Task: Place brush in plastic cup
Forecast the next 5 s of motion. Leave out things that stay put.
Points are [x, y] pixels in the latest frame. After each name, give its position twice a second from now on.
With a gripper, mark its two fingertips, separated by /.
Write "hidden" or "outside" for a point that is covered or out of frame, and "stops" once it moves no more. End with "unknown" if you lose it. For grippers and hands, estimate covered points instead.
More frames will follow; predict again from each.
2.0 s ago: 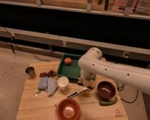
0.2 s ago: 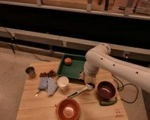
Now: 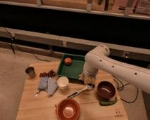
robot's right gripper: [86, 78]/[86, 77] [86, 74]/[86, 73] [84, 69]/[84, 68] [82, 67]/[82, 66] [77, 64]/[77, 63] [73, 62]/[72, 61] [66, 59]/[66, 59] [60, 56]/[60, 56] [62, 58]/[62, 57] [65, 60]/[64, 60] [63, 61]/[63, 60]

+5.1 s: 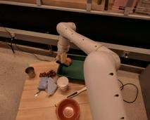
robot's right gripper: [61, 62]/[60, 60] [54, 62]/[53, 61] [51, 62]/[50, 61] [51, 62]/[50, 61] [51, 62]/[50, 61] [45, 60]/[44, 59] [42, 60]/[41, 59] [38, 61]/[36, 60] [34, 60]/[33, 59] [33, 61]/[31, 59] [27, 62]/[26, 61]

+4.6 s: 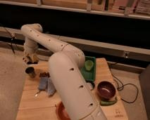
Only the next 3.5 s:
robot's right gripper: [32, 61]/[30, 60] [26, 63]/[25, 62] [24, 65]/[22, 64] [25, 66]/[24, 65] [27, 67]/[25, 66] [26, 67]/[25, 66] [26, 69]/[23, 67] [31, 71]/[21, 64]

